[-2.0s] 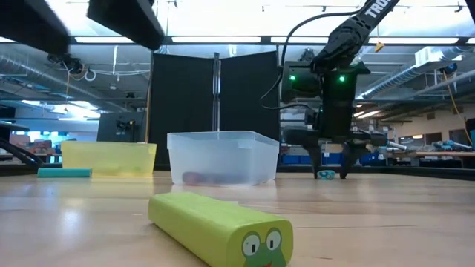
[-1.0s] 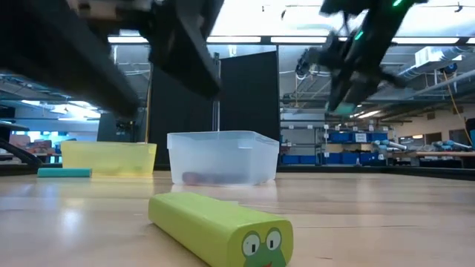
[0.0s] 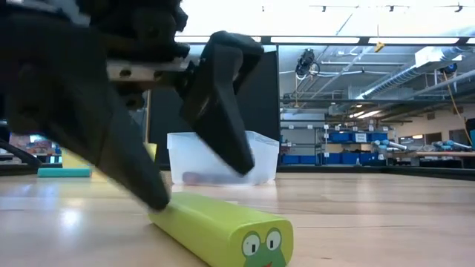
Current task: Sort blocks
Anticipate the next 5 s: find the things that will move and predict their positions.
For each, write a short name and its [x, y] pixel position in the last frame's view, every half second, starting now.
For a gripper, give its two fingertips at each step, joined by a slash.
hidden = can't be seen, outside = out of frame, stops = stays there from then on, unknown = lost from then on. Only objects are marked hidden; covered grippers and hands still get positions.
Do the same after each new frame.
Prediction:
lime green frog block: [220, 229] [220, 229] [209, 170] [198, 110] [171, 75] [131, 126] [123, 171] stops
robot's left gripper: [246, 171]/[165, 205] [229, 216]/[141, 248] [208, 262]/outside [250, 63]/[235, 61] [169, 76]/[172, 76] [124, 121]/[129, 122] [116, 134]/[133, 135] [135, 112]/[141, 103] [85, 114]/[79, 105] [31, 133]/[15, 129] [31, 136]/[15, 133]
robot's right gripper: outside outside outside outside outside/[379, 4] [288, 18]/[302, 34] [266, 47]/[280, 58] [258, 111]/[274, 118] [255, 153]/[271, 155] [249, 163]/[266, 165] [249, 171]/[263, 172]

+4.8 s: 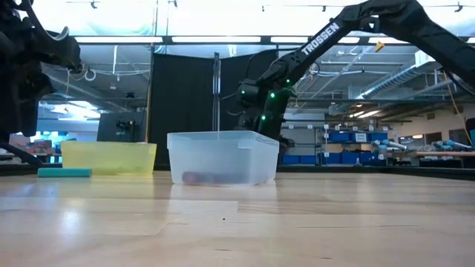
purple block: hidden hidden hidden [236, 122] [234, 141] [230, 165] [229, 179] stops
robot's left gripper: [30, 136]/[14, 133] [32, 135]/[17, 131] [33, 135]/[18, 131] [38, 134]/[34, 134] [56, 132]/[59, 136] [54, 148]/[50, 160] [48, 151]/[57, 160] [48, 155]/[59, 168] [48, 164]/[56, 181] [59, 164]/[68, 179] [60, 168]/[69, 182]
robot's right gripper: [248, 171]/[264, 172] [256, 173]/[263, 174] [261, 163]/[267, 163] [236, 127]/[240, 130] [228, 119]/[235, 125] [225, 117]/[232, 123] [214, 110]/[219, 115] [211, 106]/[215, 113] [209, 104]/[214, 112] stops

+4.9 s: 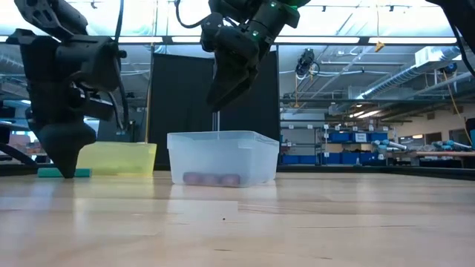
teal block: [65, 173] [65, 173] [65, 173] [68, 173] [71, 173] [173, 117] [276, 61] [436, 42] hidden hidden hidden
robot's left gripper: [60, 167]/[69, 181] [58, 170]/[70, 183] [59, 174]/[70, 183] [61, 177]/[69, 183] [65, 176]/[69, 179] [136, 118]/[138, 117] [262, 64]/[265, 57] [433, 51]/[444, 38] outside outside outside
robot's right gripper: [208, 102]/[212, 111] [208, 103]/[211, 110] [208, 103]/[211, 110] [206, 102]/[210, 109] [202, 92]/[207, 100] outside outside outside outside outside outside

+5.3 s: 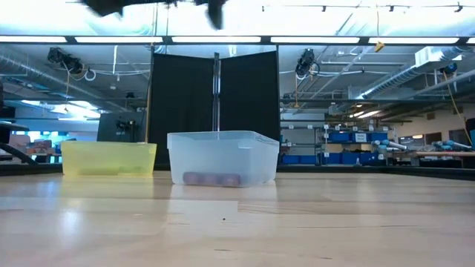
robot's left gripper: outside outside outside outside outside outside outside outside outside [146, 11]/[146, 9] [147, 13]/[147, 12]
robot's right gripper: outside [211, 94]/[224, 102] [196, 136]/[216, 141] [201, 154]/[223, 156] [175, 139]/[197, 145] [181, 137]/[201, 143] [190, 138]/[209, 142] [203, 150]/[222, 153] [194, 139]/[206, 140] [221, 149]/[213, 144] [199, 139]/[198, 130]

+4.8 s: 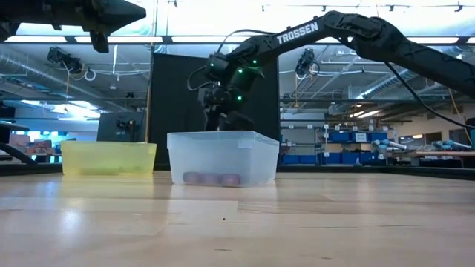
robot's left gripper: [147, 13]/[147, 12] [146, 15]/[146, 13] [162, 61]/[163, 60] [186, 109]/[188, 109] [196, 154]/[197, 154] [196, 168]/[196, 168] [201, 175]/[201, 175] [241, 162]/[241, 162] [228, 142]/[228, 142] [206, 79]/[206, 79] [201, 61]/[201, 61]
robot's right gripper: [214, 147]/[205, 140] [182, 122]/[196, 122] [191, 98]/[205, 104] [221, 73]/[229, 77] [229, 72]/[236, 75] [230, 70]/[237, 73] [232, 65]/[238, 68] [232, 65]/[238, 68] [246, 77]/[252, 80] [252, 130]/[258, 132] [261, 154]/[270, 154]

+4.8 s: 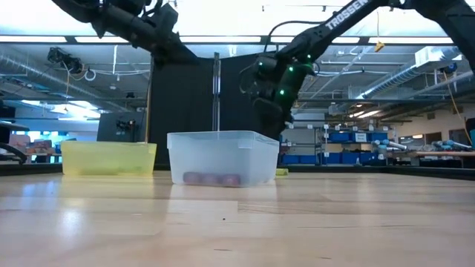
lime green block: [278, 172] [278, 172] [279, 172] [279, 172] [281, 165] [220, 142] [160, 119] [141, 138] [131, 168] stops
robot's left gripper: [200, 62]/[200, 62] [202, 59]/[202, 59] [202, 56]/[202, 56] [203, 54]/[203, 54] [200, 48]/[200, 48] [174, 3]/[174, 2] outside outside [137, 5]/[137, 5] [135, 45]/[135, 44] [141, 79]/[141, 79]
robot's right gripper: [257, 144]/[264, 145] [264, 163]/[274, 162] [273, 176]/[283, 174] [276, 178]/[280, 177] [275, 169]/[279, 168] [220, 117]/[224, 119] [156, 102]/[161, 105] [124, 121]/[136, 129] [120, 82]/[137, 94] [190, 57]/[199, 64] [289, 61]/[289, 61]

